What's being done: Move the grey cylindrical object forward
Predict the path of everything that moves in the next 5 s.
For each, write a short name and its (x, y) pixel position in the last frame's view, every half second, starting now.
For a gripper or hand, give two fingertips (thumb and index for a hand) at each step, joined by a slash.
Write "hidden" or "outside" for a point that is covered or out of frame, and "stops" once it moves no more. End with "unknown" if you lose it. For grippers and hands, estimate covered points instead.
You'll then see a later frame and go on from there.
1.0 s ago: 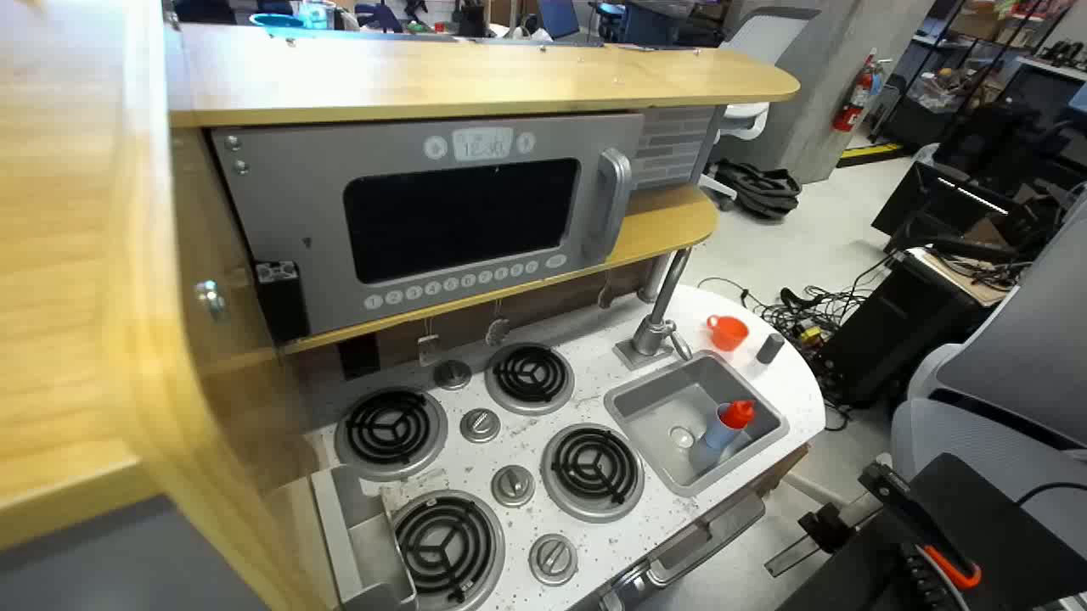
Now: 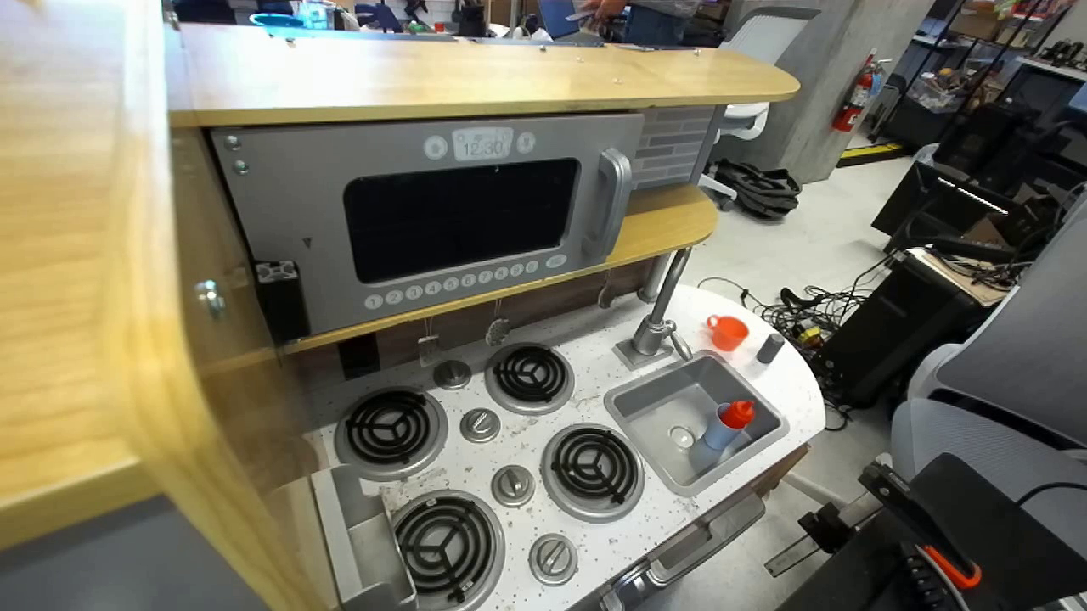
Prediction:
human hand: outside outside outside outside outside outside outside (1057, 343)/(1050, 330) (1044, 356)/(1033, 340) (1043, 364)/(1032, 348) (1053, 368)/(1043, 355)
gripper: outside outside outside (993, 313)/(958, 336) (944, 338)/(905, 355) (917, 323)/(878, 342) (890, 318)/(853, 336) (845, 314)/(809, 332) (817, 322)/(783, 342) (808, 328)/(776, 348) (791, 343)/(774, 354)

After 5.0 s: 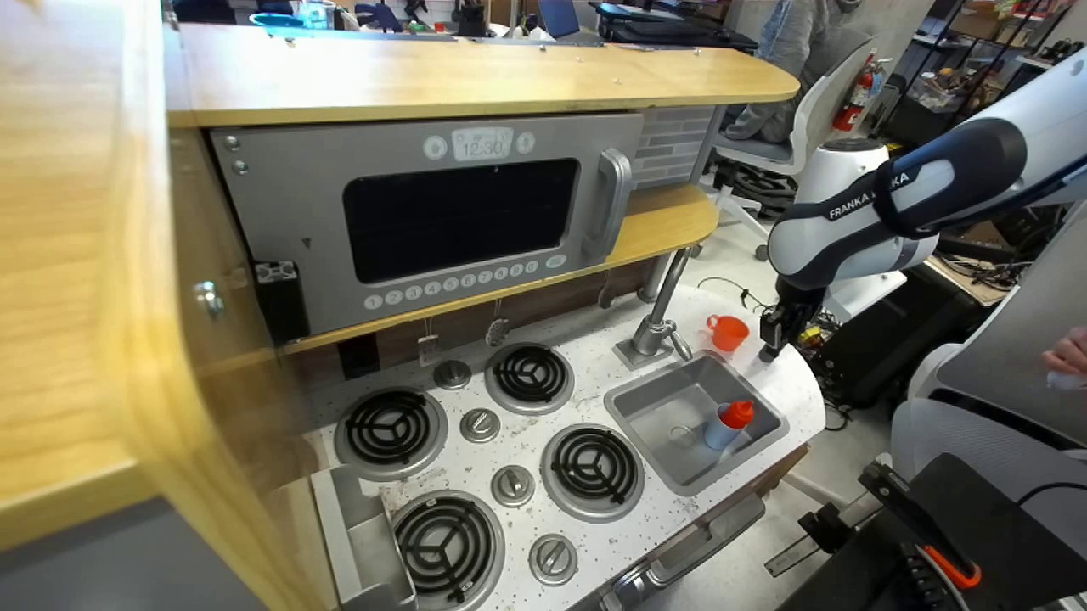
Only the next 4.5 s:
grey cylinder: (771, 348) (783, 347) (834, 378) (823, 392) (812, 406) (813, 405) (815, 404) (807, 401) stops
gripper: (791, 343)/(774, 354) (790, 346)/(781, 354) (843, 377)/(836, 385) (852, 405)/(849, 416) (822, 403)/(819, 415) (828, 399)/(826, 412) (827, 400)/(825, 413) (813, 395)/(810, 407) (817, 394)/(810, 419) (841, 364)/(823, 392)

